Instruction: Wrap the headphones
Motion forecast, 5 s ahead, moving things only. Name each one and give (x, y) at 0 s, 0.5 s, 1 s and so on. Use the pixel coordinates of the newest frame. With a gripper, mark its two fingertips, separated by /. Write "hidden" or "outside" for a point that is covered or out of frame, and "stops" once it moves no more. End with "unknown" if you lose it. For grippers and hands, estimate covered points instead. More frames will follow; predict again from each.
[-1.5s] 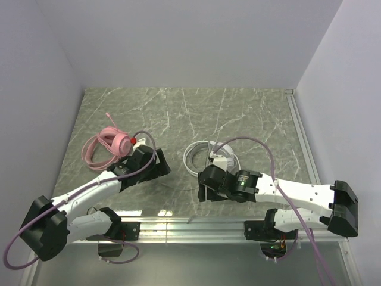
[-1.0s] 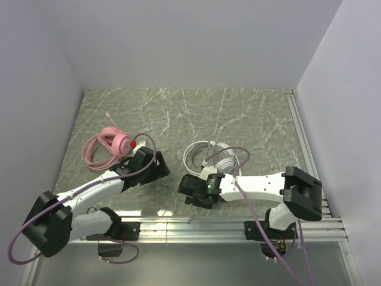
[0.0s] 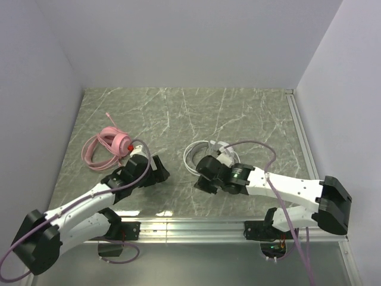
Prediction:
white headphones with cable: (211, 159) (211, 159) (211, 159) (211, 159) (211, 159) (211, 159) (211, 158) (212, 157) (215, 156) (219, 154) (218, 154)
left gripper: (168, 176)/(159, 181) (172, 177)/(164, 184) (175, 178)/(169, 187) (178, 180)/(174, 190) (176, 182)/(173, 189) (180, 185)/(178, 191) (189, 178)/(187, 183) (192, 159)/(190, 165) (203, 155)/(202, 160) (210, 152)/(208, 158) (209, 154)/(207, 159)
right gripper: (195, 186)/(201, 189) (195, 183)/(201, 186) (196, 180)/(201, 183) (196, 178)/(201, 181) (196, 178)/(200, 181) (196, 178)/(201, 181) (200, 173)/(204, 176) (202, 165)/(206, 169) (208, 160)/(211, 165) (216, 158)/(220, 163) (218, 159)/(223, 164)

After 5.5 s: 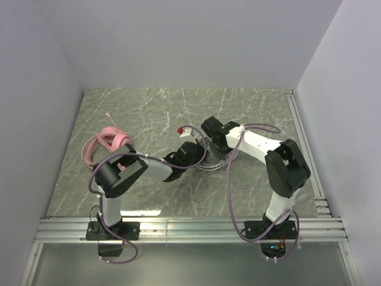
left gripper: (208, 153)/(206, 158) (207, 152)/(205, 157) (207, 149)/(205, 155) (202, 148)/(199, 155) (204, 156)/(200, 160) (205, 156)/(201, 160) (205, 159)/(201, 163) (202, 157)/(198, 161) (198, 154)/(195, 158) (196, 154)/(193, 158) (202, 156)/(198, 159)
right gripper: (217, 153)/(223, 157) (212, 156)/(218, 162) stops

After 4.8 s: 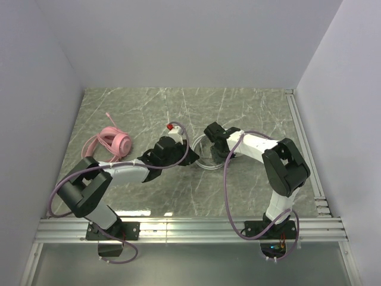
left gripper: (199, 157)/(196, 160) (205, 154)/(202, 157) (204, 155)/(201, 158) (203, 158)/(200, 160) (204, 156)/(200, 158) (204, 153)/(201, 155) (204, 150)/(201, 153) (204, 148)/(201, 151) (204, 147)/(201, 149) (200, 148)/(196, 151) (200, 148)/(196, 150)

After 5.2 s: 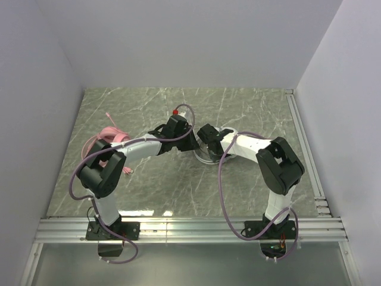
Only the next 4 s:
left gripper: (199, 147)/(196, 150) (201, 148)/(198, 151) (202, 148)/(199, 150) (203, 149)/(199, 151) (204, 149)/(201, 151) (205, 148)/(202, 150) (203, 146)/(200, 148) (203, 142)/(198, 144) (202, 138)/(196, 140)
right gripper: (210, 155)/(215, 160) (210, 155)/(215, 161) (210, 155)/(215, 161) (210, 155)/(215, 161) (210, 155)/(216, 161) (212, 156)/(216, 162) (213, 154)/(218, 160) (217, 147)/(221, 156) (221, 140)/(225, 152)

